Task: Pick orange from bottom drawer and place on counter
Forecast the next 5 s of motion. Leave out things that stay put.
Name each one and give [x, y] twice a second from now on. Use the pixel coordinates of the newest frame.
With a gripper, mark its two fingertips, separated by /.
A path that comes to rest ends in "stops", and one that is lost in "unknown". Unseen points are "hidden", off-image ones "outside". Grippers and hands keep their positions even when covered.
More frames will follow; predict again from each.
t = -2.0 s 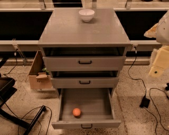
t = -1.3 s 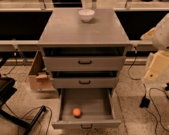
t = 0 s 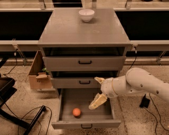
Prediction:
robot gripper with yellow fingers: [90, 108]/[95, 78] [88, 110]/[93, 82] [85, 112]/[92, 88] [84, 110]/[91, 89] [83, 109]/[91, 89] [84, 111]/[90, 90] [85, 114]/[89, 95] [84, 116]/[87, 97] [82, 116]/[84, 98] [80, 117]/[81, 99] [78, 118]/[79, 101]

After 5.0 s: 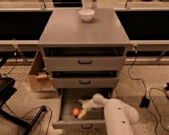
orange: [77, 112] [77, 112] [76, 112] [76, 111] [77, 111] [85, 98] [96, 92] [102, 96] [110, 91] [118, 86] [123, 79]
robot gripper with yellow fingers: [78, 118]/[79, 101] [77, 118]/[76, 103] [76, 116]/[75, 106] [76, 115]/[75, 106] [76, 115]/[75, 106] [83, 103]/[85, 93] [93, 96]/[96, 87] [98, 102]/[101, 90] [106, 96]/[110, 85] [113, 91]/[118, 80] [117, 83]/[123, 73]

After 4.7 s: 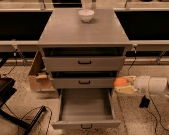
orange: [121, 84] [123, 76] [126, 68] [130, 57] [138, 37] [131, 30] [125, 22] [119, 20] [114, 28] [112, 28] [112, 28]
robot gripper with yellow fingers: [116, 89]/[121, 78] [118, 80]/[123, 70] [120, 72]/[125, 63] [124, 60]/[130, 52] [130, 39]/[137, 33] [124, 32]/[131, 26] [119, 24]/[125, 19] [113, 22]/[119, 17] [108, 29]/[113, 25] [107, 30]/[112, 26] [106, 31]/[112, 26]

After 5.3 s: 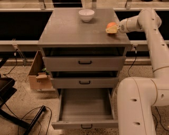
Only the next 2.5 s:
robot gripper with yellow fingers: [106, 31]/[112, 26] [104, 33]/[113, 26] [105, 33]/[116, 26] [115, 32]/[126, 24] [138, 28]/[151, 20] [153, 24]/[166, 17]

